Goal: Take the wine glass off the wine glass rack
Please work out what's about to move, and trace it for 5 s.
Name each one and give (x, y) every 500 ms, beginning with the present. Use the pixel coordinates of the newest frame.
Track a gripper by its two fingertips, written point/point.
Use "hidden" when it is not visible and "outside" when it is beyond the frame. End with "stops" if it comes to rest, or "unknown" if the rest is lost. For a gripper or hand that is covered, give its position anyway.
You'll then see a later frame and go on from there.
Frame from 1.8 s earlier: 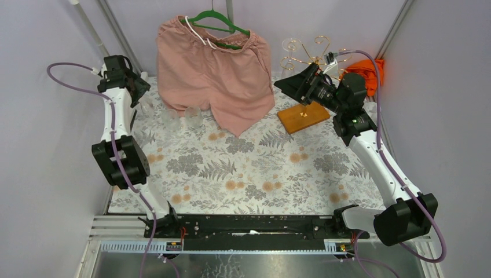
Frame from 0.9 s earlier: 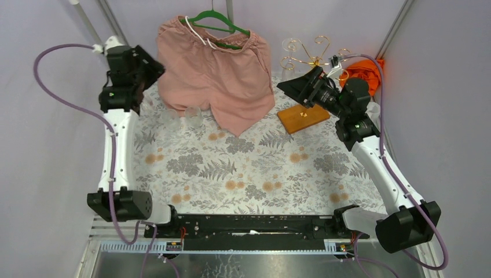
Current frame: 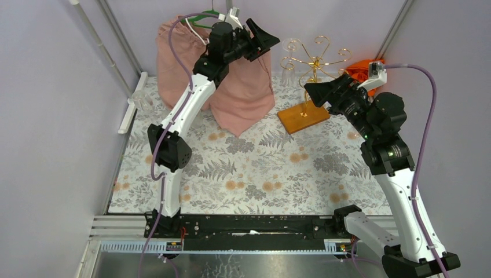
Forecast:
robot's left gripper: (269, 48)/(278, 39) (275, 51)/(284, 42) (261, 54)/(272, 45) (232, 56)/(246, 48) (223, 58)/(238, 51) (222, 63)/(236, 56) (220, 65)/(235, 59) (219, 68)/(234, 61) (218, 67)/(234, 61) stops
robot's right gripper: (307, 84)/(322, 90) (311, 83)/(327, 89) (295, 57)/(310, 64) (292, 45)/(304, 51) (292, 45)/(303, 52) (293, 45)/(300, 50) (295, 44)/(300, 48) (299, 43)/(302, 45) (299, 41)/(299, 41) stops

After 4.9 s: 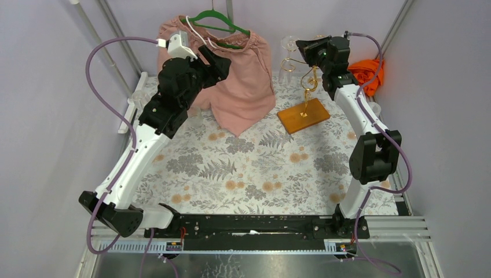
clear wine glass: (285, 67) (289, 61) (293, 59) (295, 58) (296, 59) (296, 58) (295, 66) (292, 70) (283, 55) (279, 40) (292, 18)
robot's right gripper: (299, 41)/(299, 41) (304, 33)/(304, 33) (307, 32)/(307, 32) (314, 33)/(314, 33) (311, 35)/(311, 35) (311, 27)/(311, 27) (307, 44)/(307, 44) (303, 43)/(303, 43) (289, 28)/(289, 28) (288, 10)/(288, 10) outside

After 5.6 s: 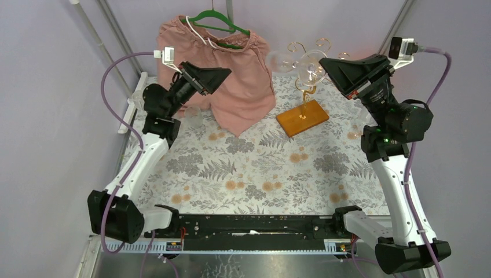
clear wine glass: (288, 64) (276, 76) (269, 79) (262, 83) (254, 89) (248, 91) (240, 85) (191, 48) (161, 48) (175, 78) (199, 103)
robot's left gripper: (226, 69)/(232, 70) (236, 76)/(226, 86) (236, 77)/(225, 87) (242, 80)/(227, 93) (231, 90)/(222, 99) (224, 95)/(222, 97) (221, 92)/(219, 94) (180, 59)/(181, 59) (160, 56)/(162, 55) (179, 76)/(182, 75) (208, 106)/(211, 106)
robot's right gripper: (323, 57)/(323, 57) (325, 68)/(325, 68) (324, 72)/(324, 72) (306, 71)/(306, 71) (304, 75)/(304, 75) (302, 74)/(302, 74) (304, 77)/(284, 76) (300, 88)/(295, 89) (301, 88)/(305, 89) (294, 85)/(301, 88) (293, 85)/(300, 89)

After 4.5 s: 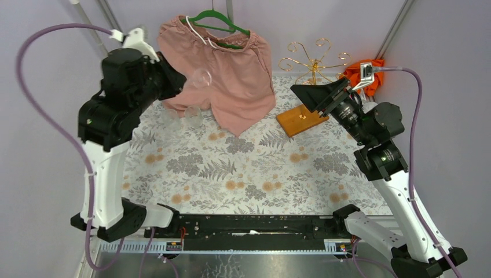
clear wine glass: (176, 81) (202, 106) (214, 124) (231, 133) (242, 142) (247, 150) (250, 151) (253, 151) (253, 155) stops
robot's left gripper: (182, 79)/(185, 78) (210, 108)/(213, 108) (219, 123)/(222, 124) (241, 138)/(243, 139) (248, 144)/(251, 145) (253, 151)/(256, 152) (253, 150)/(255, 151) (259, 151)/(262, 152) (260, 153)/(263, 154) stops
robot's right gripper: (293, 85)/(300, 88) (293, 85)/(300, 89) (292, 87)/(301, 93) (294, 88)/(304, 95) (296, 87)/(306, 95) (295, 90)/(306, 97) (299, 91)/(310, 97) (298, 90)/(309, 97) (299, 91)/(310, 98) stops

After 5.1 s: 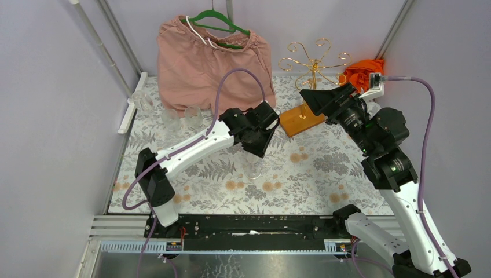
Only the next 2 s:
robot's left gripper: (258, 155)/(264, 158) (257, 155)/(264, 158) (256, 146)/(264, 149) (245, 124)/(256, 128) (210, 123)/(221, 123)
robot's right gripper: (302, 90)/(314, 97) (302, 91)/(313, 98) (302, 91)/(313, 98) (306, 93)/(321, 99) (317, 100)/(337, 107)

